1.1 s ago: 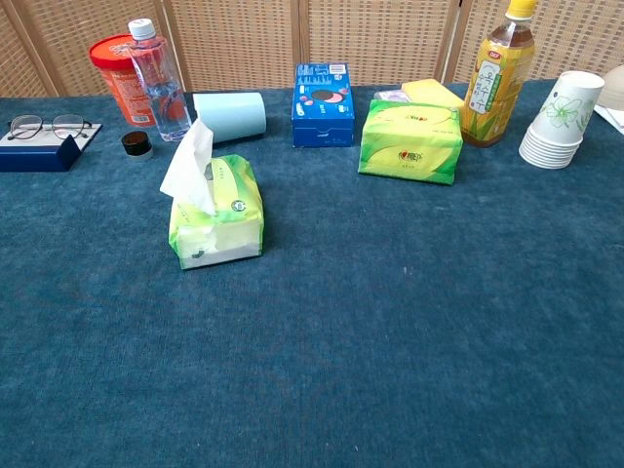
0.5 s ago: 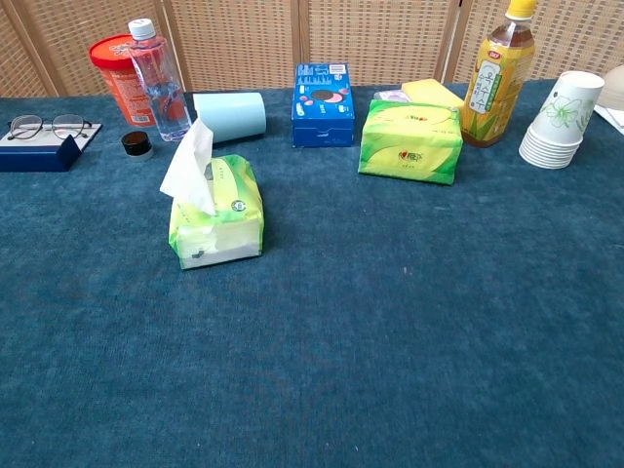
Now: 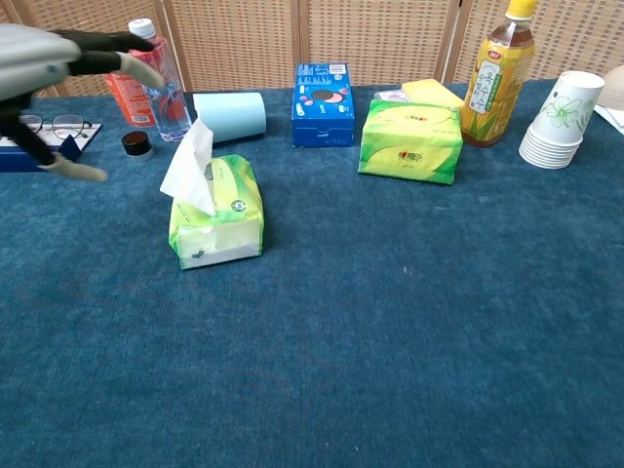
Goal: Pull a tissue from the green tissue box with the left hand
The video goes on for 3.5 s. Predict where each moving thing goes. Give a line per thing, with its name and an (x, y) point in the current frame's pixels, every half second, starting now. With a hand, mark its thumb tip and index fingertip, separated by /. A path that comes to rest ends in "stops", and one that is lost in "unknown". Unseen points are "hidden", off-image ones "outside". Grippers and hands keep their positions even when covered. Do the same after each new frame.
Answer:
white tissue: (191, 168) (195, 167) (206, 175) (156, 124) (86, 120) (53, 287) (31, 358) (27, 359)
left robot hand: (104, 176)/(161, 83) (178, 175)/(240, 118) (198, 162)/(205, 153) (115, 95)/(131, 80) outside outside outside outside

